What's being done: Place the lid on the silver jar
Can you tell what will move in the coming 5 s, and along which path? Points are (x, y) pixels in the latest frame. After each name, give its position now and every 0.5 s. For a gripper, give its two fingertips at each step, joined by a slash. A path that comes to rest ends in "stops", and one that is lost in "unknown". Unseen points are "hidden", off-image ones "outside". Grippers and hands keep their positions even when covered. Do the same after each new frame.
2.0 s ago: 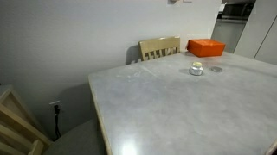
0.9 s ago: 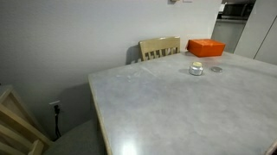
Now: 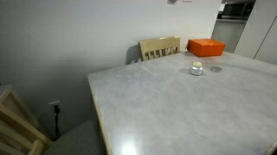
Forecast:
gripper: outside (260, 14)/(253, 19) (217, 41)/(213, 45) (214, 43)/(210, 46) (221, 45)/(215, 48) (223, 53)/(216, 54) (216, 59)/(208, 60) (219, 63)/(209, 65) (221, 66)/(211, 67) stops

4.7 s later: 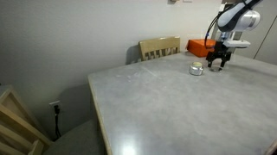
round silver lid: (216, 69) (216, 69) (216, 69) (211, 67) (208, 58) (204, 53) (201, 55) (198, 59) (197, 64) stops
gripper: (221, 67)/(210, 67) (223, 69)/(211, 69) (221, 69)/(211, 70) (215, 68)/(207, 69) (210, 55)/(201, 58) (206, 48)/(198, 52) (201, 50)/(195, 54) (201, 57)/(195, 60) (200, 61)/(194, 65) stops

